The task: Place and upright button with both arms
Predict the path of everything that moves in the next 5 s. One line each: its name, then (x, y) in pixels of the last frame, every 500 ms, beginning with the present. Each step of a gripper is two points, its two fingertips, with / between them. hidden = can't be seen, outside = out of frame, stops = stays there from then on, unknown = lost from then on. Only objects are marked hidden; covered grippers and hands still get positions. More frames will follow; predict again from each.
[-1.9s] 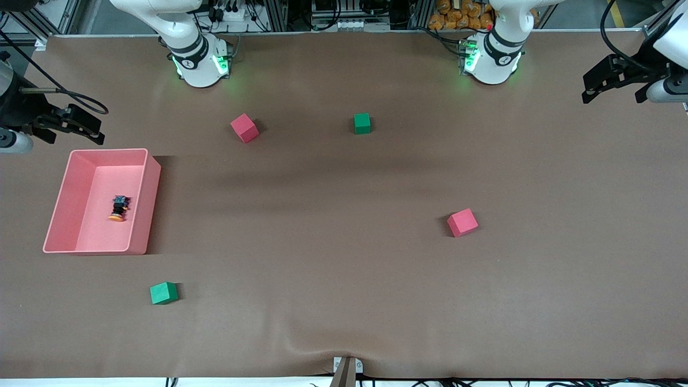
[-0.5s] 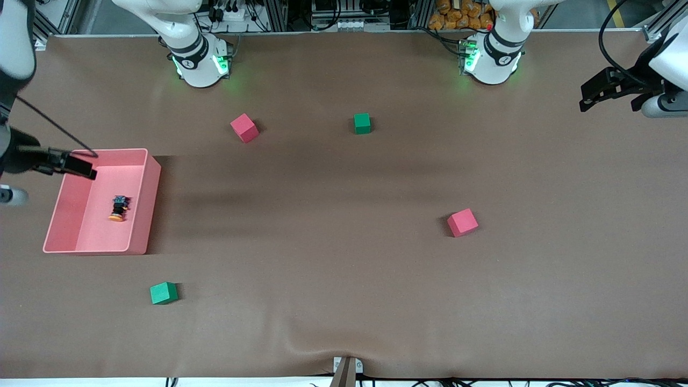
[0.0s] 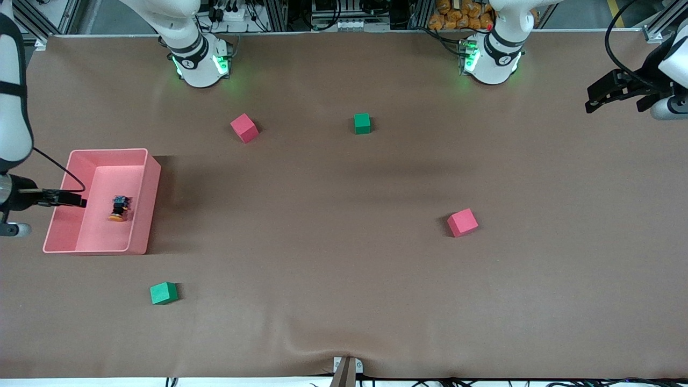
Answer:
black push button with orange cap: (119, 209) (119, 209) (119, 209) (119, 209) (118, 208) (116, 208) (97, 212) (144, 217) (238, 219) (326, 211) (357, 205)
robot's left gripper: (589, 110)/(637, 107) (591, 110)/(639, 108) (590, 112)/(638, 110) (590, 114)/(638, 112) (589, 115)/(636, 113) (584, 119)/(631, 117) (581, 120)/(628, 119) (578, 125)/(624, 124) (570, 137)/(614, 136) (562, 149)/(604, 149) (539, 160)/(576, 161)
robot's right gripper: (52, 202)/(84, 203) (76, 208)/(104, 207) (89, 214)/(115, 211) (97, 212)/(122, 210) (108, 211)/(123, 210) (110, 212)/(119, 211) (87, 215)/(96, 214) (125, 224)/(136, 224) (235, 229)/(245, 230) (323, 214)/(333, 213) (354, 207)/(364, 206)

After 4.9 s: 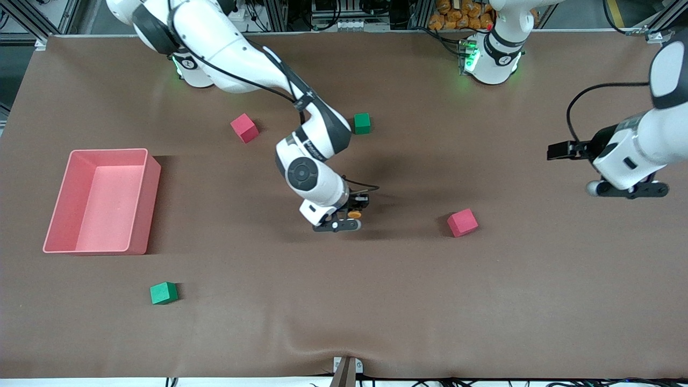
robot's left gripper: (549, 157)/(587, 157) (499, 162)/(534, 167) (450, 166)/(481, 174) (394, 180)/(424, 186) (361, 190)/(389, 195) (354, 193)/(381, 195) (350, 195)/(375, 195) (350, 196)/(374, 196) (351, 196)/(373, 196) stops
robot's right gripper: (350, 208)/(360, 207) (356, 206)/(367, 205) (338, 225)/(366, 223) (251, 251)/(283, 255) (122, 235)/(156, 242) (62, 181)/(99, 189) (59, 140)/(95, 148) (53, 129)/(94, 137) (49, 129)/(92, 133) (47, 130)/(92, 129) (38, 129)/(83, 129)

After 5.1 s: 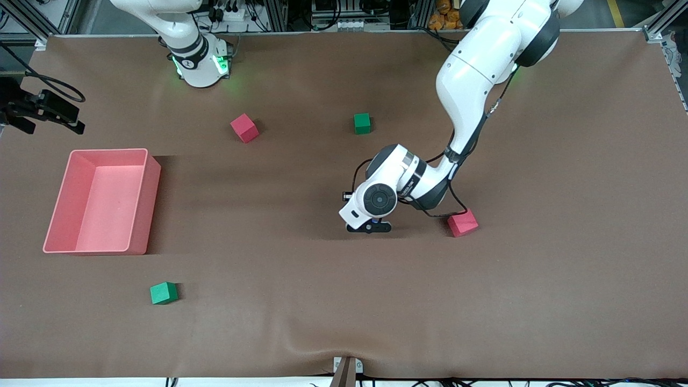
black push button with orange cap: hidden hidden hidden (339, 213) (325, 203) (318, 200) (323, 204) stops
robot's left gripper: (356, 196)/(368, 196) (349, 199)/(361, 197) (339, 210)/(351, 205) (324, 206)/(336, 201) (316, 203)/(327, 198) (312, 204)/(323, 200) (318, 210)/(330, 207) (323, 212)/(334, 210) (311, 200)/(336, 193) (302, 172)/(326, 162) (302, 158)/(327, 143)

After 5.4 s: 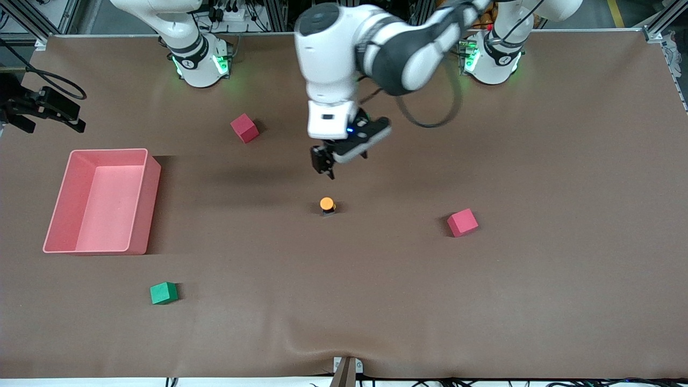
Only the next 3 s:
robot's left gripper: (330, 176)/(360, 157) (417, 201)/(453, 183) (498, 210)/(537, 195) (539, 179)/(584, 176) (552, 133)/(598, 131) (570, 117)/(617, 114) (570, 114)/(617, 112)

